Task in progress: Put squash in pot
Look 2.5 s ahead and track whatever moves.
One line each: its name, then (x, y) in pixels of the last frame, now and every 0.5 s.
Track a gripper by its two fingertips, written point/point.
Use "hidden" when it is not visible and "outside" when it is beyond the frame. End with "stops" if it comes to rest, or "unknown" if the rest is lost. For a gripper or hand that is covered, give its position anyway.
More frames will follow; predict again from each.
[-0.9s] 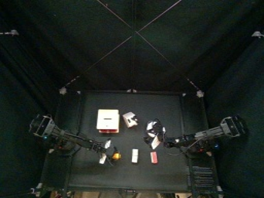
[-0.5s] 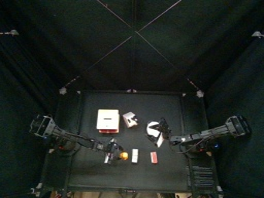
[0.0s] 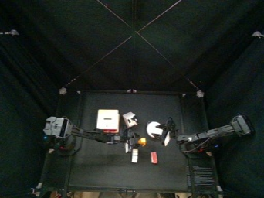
orange squash: (142, 142) (150, 135) (151, 131) (153, 129) stops
robot's left gripper: (141, 137)/(141, 146) (149, 130)/(151, 139) (152, 128)/(153, 136) (152, 125)/(154, 133) stops

